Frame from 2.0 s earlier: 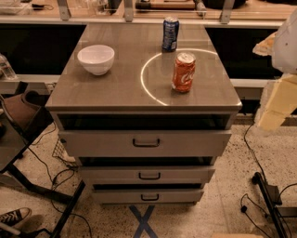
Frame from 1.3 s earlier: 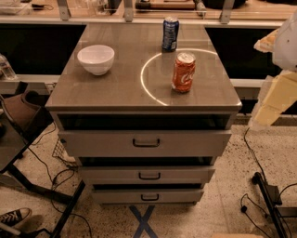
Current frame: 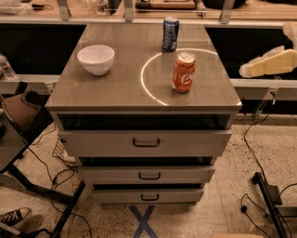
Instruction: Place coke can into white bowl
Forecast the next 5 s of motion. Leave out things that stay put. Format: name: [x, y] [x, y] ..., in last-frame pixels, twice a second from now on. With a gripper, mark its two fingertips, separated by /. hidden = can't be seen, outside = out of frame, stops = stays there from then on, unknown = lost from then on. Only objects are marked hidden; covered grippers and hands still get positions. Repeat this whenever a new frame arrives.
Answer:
red coke can: [184, 73] [184, 73] [184, 73] [184, 73] [184, 73] [184, 73] [184, 73] [180, 74] [178, 73] [177, 72] [173, 53]
robot gripper: [243, 71]/[285, 28] [235, 70]/[276, 29] [224, 72]/[263, 37] [207, 76]/[241, 45] [189, 81]/[219, 54] [178, 81]/[203, 54] [168, 81]/[188, 54] [168, 73]/[179, 56] [167, 72]/[177, 56] [166, 71]/[176, 55] [161, 51]/[172, 36]

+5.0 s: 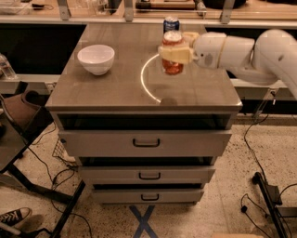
red coke can: [173, 53] [154, 26] [121, 13] [103, 18] [94, 22] [93, 27] [95, 33] [92, 40] [92, 44] [92, 46] [92, 47]
robot gripper: [161, 51]/[172, 36] [140, 22]/[152, 10] [106, 5]/[117, 0] [89, 12]/[100, 2] [81, 17]/[91, 6] [79, 23]/[89, 12] [81, 29]/[92, 17] [79, 36]/[89, 24] [78, 41]/[89, 28] [77, 44]/[88, 31] [78, 44]/[89, 32]

